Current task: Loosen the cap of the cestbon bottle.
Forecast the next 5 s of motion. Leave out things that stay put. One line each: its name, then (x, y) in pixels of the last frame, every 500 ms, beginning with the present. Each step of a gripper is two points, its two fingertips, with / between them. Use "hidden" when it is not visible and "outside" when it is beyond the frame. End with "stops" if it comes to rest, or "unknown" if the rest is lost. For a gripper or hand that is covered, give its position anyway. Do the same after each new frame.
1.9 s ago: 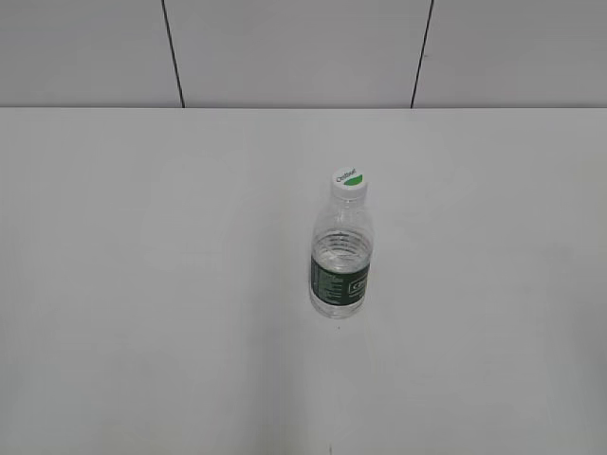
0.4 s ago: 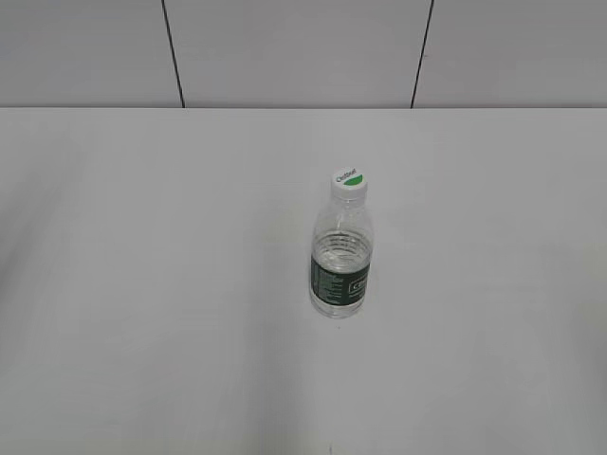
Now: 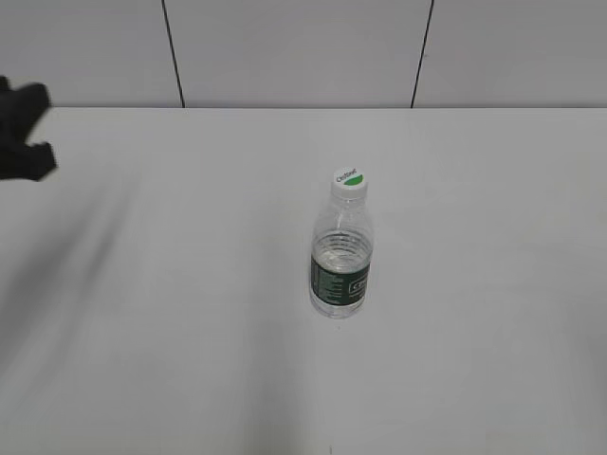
robot's left gripper: (23, 83)/(48, 89) (195, 250)/(207, 263) (204, 256)/(228, 287) (267, 229)/(284, 267) (302, 236)/(310, 274) (345, 243)/(352, 282) (371, 255)/(378, 293) (372, 255)/(378, 293) (373, 260)/(377, 286) stops
robot's right gripper: outside outside outside outside outside outside outside outside outside outside (564, 131)/outside

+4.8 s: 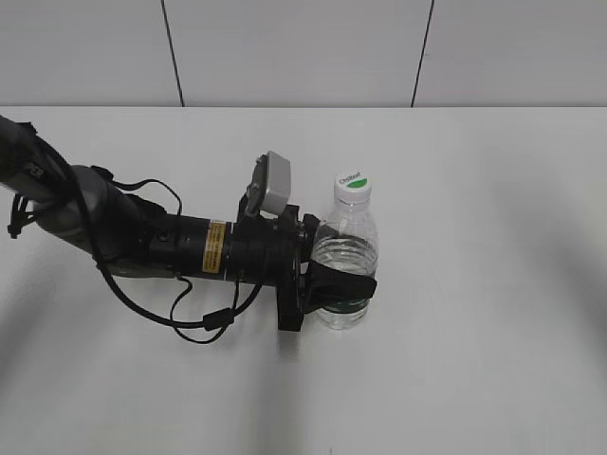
robot's right gripper: outside (446, 117)/(494, 130) (354, 151)/(400, 161) (341, 169)/(388, 176) (324, 177)/(370, 182) (325, 183)/(370, 187) (332, 185)/(365, 188) (332, 189)/(362, 184) (337, 195)/(354, 179) (346, 197)/(354, 176) (355, 198)/(353, 174)

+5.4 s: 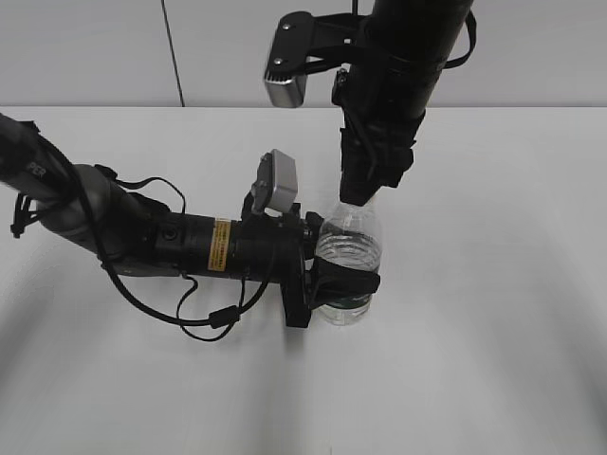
white and green bottle cap: (359, 181) (374, 161) (403, 126) (529, 118) (551, 204) (519, 246) (512, 257) (507, 263) stops
robot's left gripper: (374, 260)/(379, 285) (374, 260)/(379, 285) (374, 260)/(379, 285) (374, 261)/(379, 286) (374, 260)/(379, 285) (374, 260)/(379, 285) (374, 260)/(379, 285) (374, 260)/(379, 285) (371, 260)/(378, 294) (380, 233)/(386, 271) (393, 149)/(400, 193)
robot's right gripper: (356, 198)/(353, 173) (368, 172)/(363, 146) (395, 145)/(397, 119) (498, 124)/(523, 114) (538, 210)/(565, 207) (501, 250)/(525, 249) (495, 263)/(519, 262) (484, 265)/(522, 264) (491, 207)/(531, 207) (494, 192)/(535, 192) (502, 189)/(545, 189)

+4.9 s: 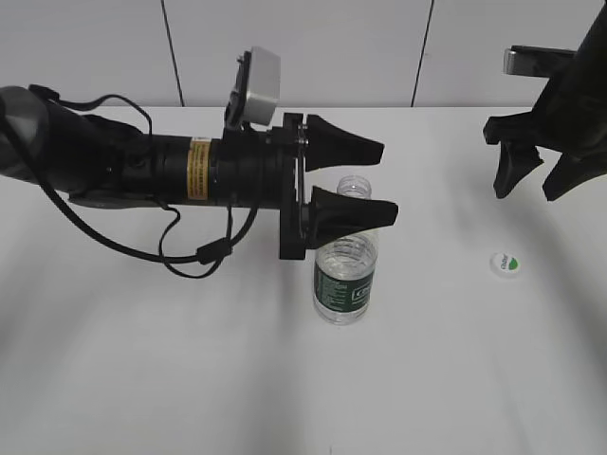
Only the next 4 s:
robot's left gripper: (391, 165)/(397, 208) (336, 35)/(357, 81) outside/(86, 4) (32, 154)/(75, 157) outside outside outside stops
robot's right gripper: (501, 194)/(543, 194) (509, 142)/(553, 142) (500, 103)/(544, 105) (519, 104)/(564, 104) outside outside outside stops

